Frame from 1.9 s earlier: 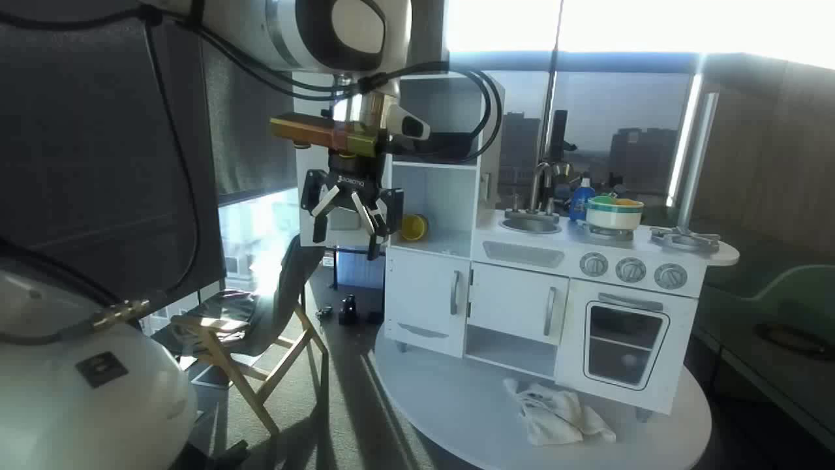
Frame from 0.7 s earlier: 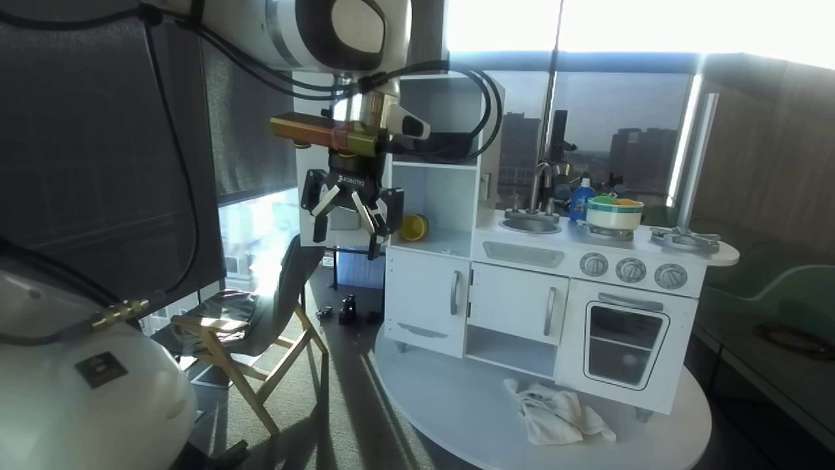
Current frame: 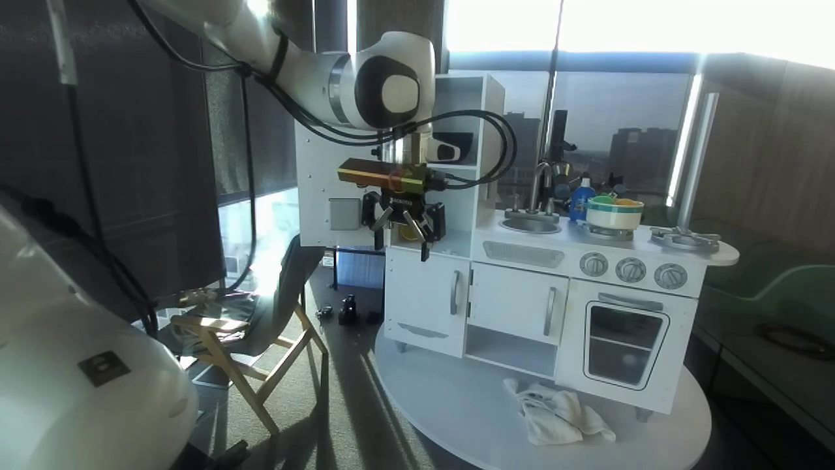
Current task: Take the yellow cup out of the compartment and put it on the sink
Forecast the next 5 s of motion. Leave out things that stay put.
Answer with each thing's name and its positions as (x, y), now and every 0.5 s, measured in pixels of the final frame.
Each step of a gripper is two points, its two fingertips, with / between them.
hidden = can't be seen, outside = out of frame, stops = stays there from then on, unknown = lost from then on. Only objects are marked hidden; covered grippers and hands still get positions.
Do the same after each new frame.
yellow cup: (414, 227) (414, 227) (414, 227) (414, 227) (414, 227) (414, 227) (414, 227) (414, 227) (417, 227) (425, 226) (434, 223)
yellow cup: hidden (416, 226) (416, 226) (416, 226) (416, 226) hidden hidden hidden hidden hidden (444, 228)
gripper: (424, 259)/(381, 250) (426, 237)/(389, 232) (434, 231)/(400, 228) (440, 224)/(409, 220) (431, 229)/(404, 223) (438, 234)/(411, 230) (441, 227)/(415, 223) (439, 225)/(420, 223) (435, 226)/(430, 226) (442, 227)/(440, 227) (445, 225)/(443, 225)

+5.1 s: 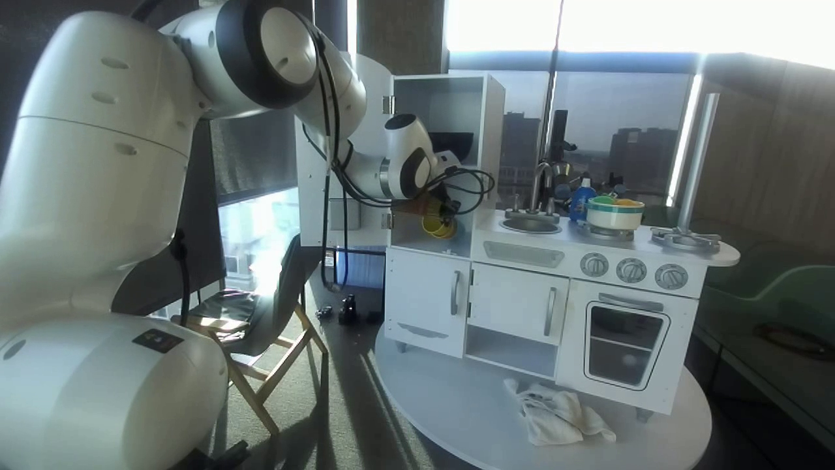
yellow cup: (437, 222) (442, 221) (423, 226) (434, 223) (463, 220) (477, 210) (492, 201) (507, 206) (521, 213) (531, 220) (526, 223)
yellow cup: (444, 228) (457, 232) (455, 232) (449, 231) (436, 230) (424, 227) stops
gripper: (446, 224)/(444, 224) (455, 219)/(453, 219) (436, 223)/(434, 223) (446, 219)/(444, 219) (481, 215)/(478, 215) (494, 203)/(491, 203) (509, 194)/(506, 194) (516, 196)/(514, 196) (533, 206)/(531, 206) (542, 213)/(529, 214) (555, 194)/(524, 198)

